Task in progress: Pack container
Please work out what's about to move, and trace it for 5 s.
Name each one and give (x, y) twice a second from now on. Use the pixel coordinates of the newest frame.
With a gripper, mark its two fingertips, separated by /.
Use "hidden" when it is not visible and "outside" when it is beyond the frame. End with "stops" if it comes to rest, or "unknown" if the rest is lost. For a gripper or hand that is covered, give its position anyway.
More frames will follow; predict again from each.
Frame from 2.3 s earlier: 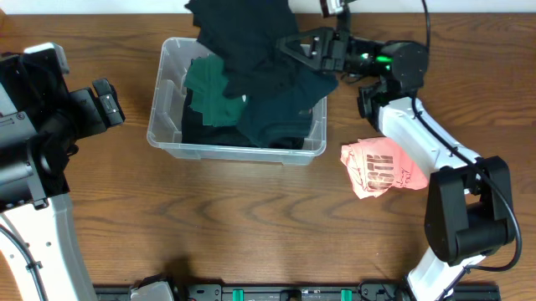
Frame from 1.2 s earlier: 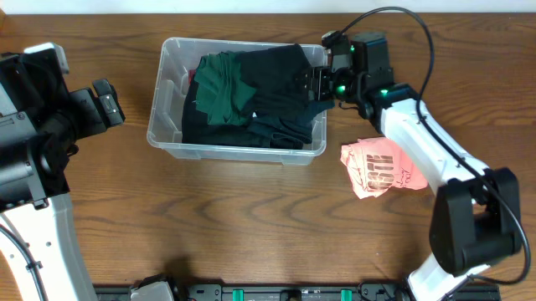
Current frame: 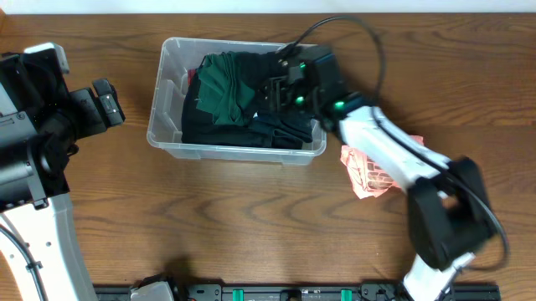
pink folded shirt: (384, 165) (384, 165) (384, 165) (381, 164) (379, 164) (314, 131) (249, 98) (213, 88) (218, 101) stops
robot's right gripper: (260, 83)/(281, 79) (429, 77)/(461, 96) (434, 137)/(462, 154) (406, 153)/(426, 162) (405, 157)/(405, 157) (413, 67)/(413, 67) (275, 43)/(275, 43) (240, 104)/(240, 104) (247, 113)/(258, 111) (218, 61)/(242, 44) (199, 97)/(214, 90)

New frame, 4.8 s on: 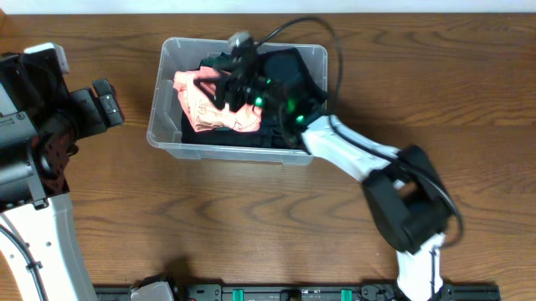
robot's right gripper: (196, 82)/(213, 70) (201, 97)/(218, 91) (294, 64)/(332, 51) (429, 41)/(486, 39) (418, 79)/(471, 79) (431, 102)/(489, 103) (418, 153)/(472, 156) (402, 180)/(449, 185) (396, 185)/(440, 189) stops

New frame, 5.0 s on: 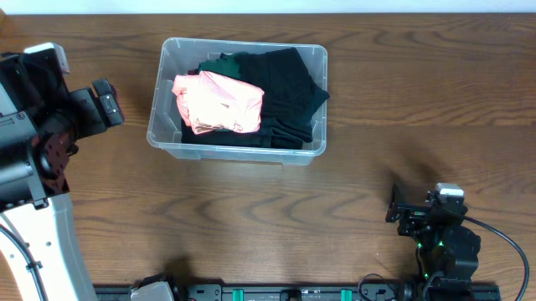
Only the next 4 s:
robot's left gripper: (58, 102)/(113, 90) (59, 129)/(118, 118) (103, 162)/(156, 159) (147, 182)/(194, 189) (153, 181)/(198, 189) (159, 175)/(203, 184) stops

